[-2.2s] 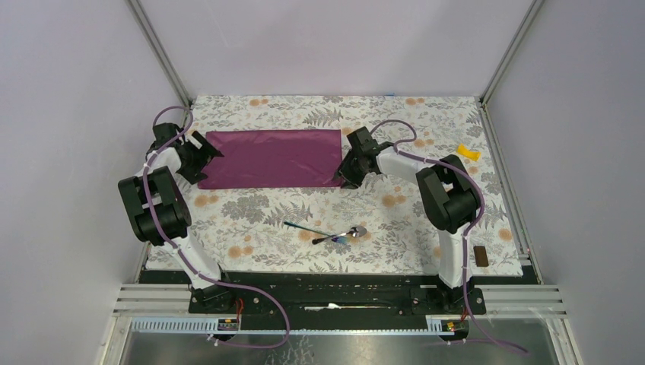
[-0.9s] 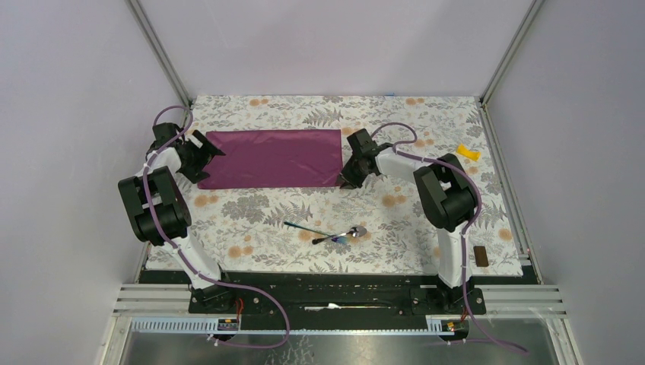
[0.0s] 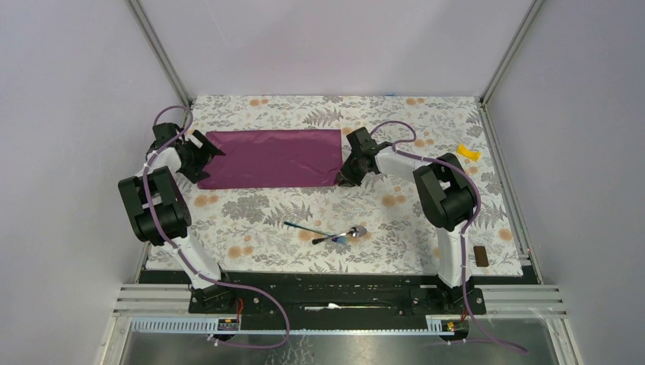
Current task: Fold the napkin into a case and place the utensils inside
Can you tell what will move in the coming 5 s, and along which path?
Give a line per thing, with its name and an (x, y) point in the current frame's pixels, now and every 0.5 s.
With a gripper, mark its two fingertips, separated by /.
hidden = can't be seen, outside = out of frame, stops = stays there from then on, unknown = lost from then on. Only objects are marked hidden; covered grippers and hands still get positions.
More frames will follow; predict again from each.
robot's left gripper: (209, 174)/(223, 154) (209, 174)/(223, 154) (209, 174)/(223, 154) (209, 174)/(223, 154) (209, 174)/(223, 154) (202, 176)/(217, 157) (201, 177)/(216, 158) (221, 132)/(230, 114) (220, 134)/(227, 116) (210, 133)/(218, 115) (208, 132)/(218, 115)
robot's right gripper: (336, 181)/(340, 184) (336, 183)/(340, 186) (339, 184)/(339, 184) (341, 183)/(341, 183) (339, 182)/(343, 185) (303, 155)/(318, 159) (308, 173)/(324, 177) (292, 125)/(308, 130) (307, 125)/(321, 133) (316, 122)/(329, 131) (317, 122)/(330, 131)

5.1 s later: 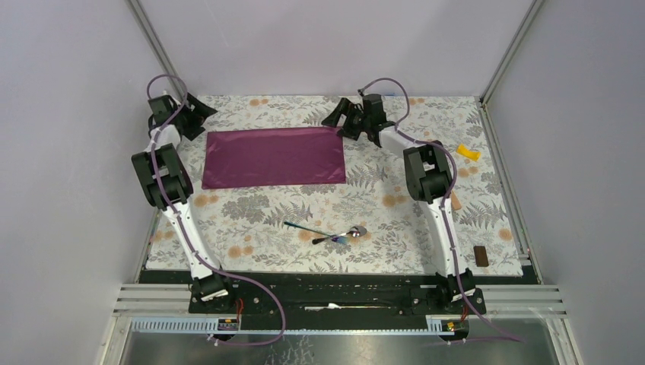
purple napkin: (274, 157) (275, 157) (275, 157) (275, 157) (275, 157) (275, 157) (276, 159) (282, 162) (295, 169) (304, 174) (304, 174)
robot's left gripper: (203, 128)/(215, 111) (258, 105)/(267, 89) (281, 123)/(288, 108) (278, 129)/(286, 114) (238, 139)/(255, 124) (228, 178)/(248, 163) (231, 176)/(251, 162) (235, 172)/(255, 159) (241, 172)/(260, 160) (242, 178)/(261, 165) (229, 179)/(252, 165)
robot's right gripper: (323, 123)/(337, 132) (316, 111)/(330, 117) (318, 118)/(331, 128) (328, 118)/(342, 127) (335, 157)/(351, 164) (343, 173)/(353, 175) (343, 177)/(350, 177) (355, 187)/(362, 187) (375, 197)/(388, 196) (365, 165)/(382, 165) (363, 178)/(377, 178)

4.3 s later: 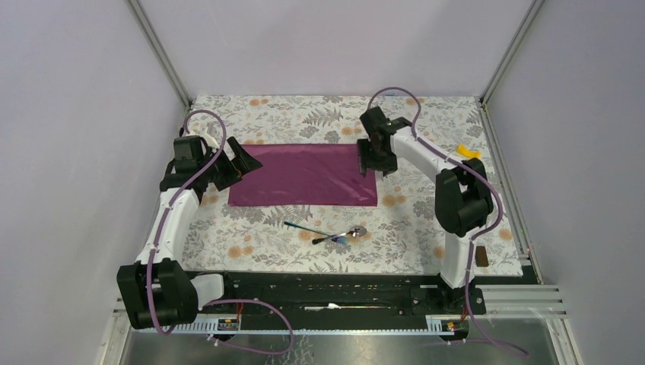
purple napkin: (304, 174) (304, 174) (304, 174) (304, 174) (304, 174) (304, 174) (299, 176) (289, 179) (283, 181) (293, 181) (297, 181)
robot's left gripper: (242, 177)/(261, 164) (237, 179)/(257, 165) (223, 180)/(244, 171) (225, 175)/(240, 171) (228, 181)/(242, 179) (233, 182)/(240, 181) (224, 186)/(224, 186) (194, 188)/(194, 188) (241, 163)/(241, 163) (286, 168)/(286, 168) (304, 173)/(304, 173)
robot's right gripper: (365, 176)/(383, 174) (365, 175)/(379, 175) (359, 187)/(374, 187) (358, 201)/(371, 202) (359, 206)/(371, 206) (360, 206)/(372, 206) (360, 207)/(372, 207) stops

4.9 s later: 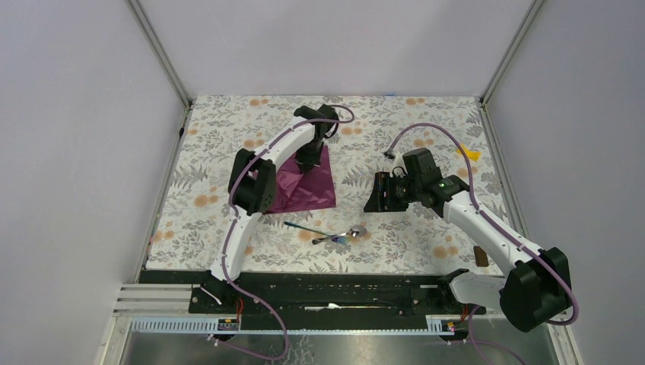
robot's left gripper: (303, 173)/(303, 173) (313, 173)/(313, 173) (318, 174)/(318, 174) (319, 176)/(319, 176) (321, 175)/(321, 175) (322, 175)/(322, 175) (310, 164)/(337, 167) (287, 176)/(311, 171) (293, 181)/(316, 176) (309, 185)/(331, 182) (304, 180)/(327, 176)

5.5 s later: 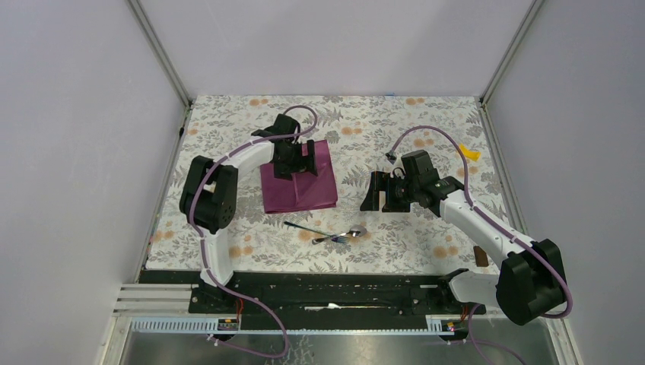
robot's left gripper: (293, 178)/(317, 174) (295, 180)/(319, 176) (315, 193)/(338, 191) (284, 189)/(309, 185) (296, 186)/(319, 178) (301, 183)/(323, 175) (328, 197)/(349, 194) (262, 208)/(282, 199) (262, 213)/(273, 208) (260, 213)/(262, 211) (252, 188)/(253, 188)
robot's right gripper: (361, 208)/(381, 209) (361, 208)/(381, 209) (361, 207)/(381, 209) (344, 189)/(361, 194) (336, 174)/(352, 180) (344, 175)/(361, 180) (348, 170)/(365, 177) (333, 182)/(344, 187) (332, 185)/(341, 189) (331, 192)/(337, 194) (305, 211)/(309, 213)

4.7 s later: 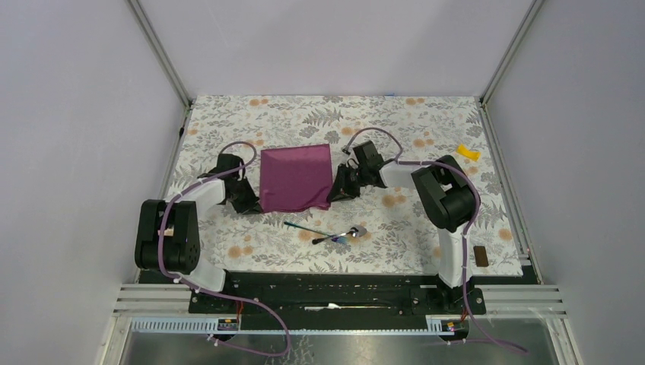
robot's left gripper: (259, 211)/(261, 210) (232, 162)/(241, 157) (244, 185)/(258, 169) (251, 166)/(258, 157) (250, 161)/(265, 150) (255, 200)/(266, 193) (257, 204)/(264, 199) (258, 204)/(260, 202) (259, 204)/(260, 203) (252, 211)/(263, 203) (264, 195)/(271, 190)
robot's right gripper: (327, 200)/(329, 200) (295, 216)/(308, 218) (330, 147)/(346, 149) (330, 167)/(333, 168) (326, 186)/(335, 189) (330, 191)/(334, 192) (327, 192)/(333, 195) (328, 194)/(331, 195) (331, 195)/(331, 195) (331, 190)/(339, 192) (315, 183)/(319, 184)

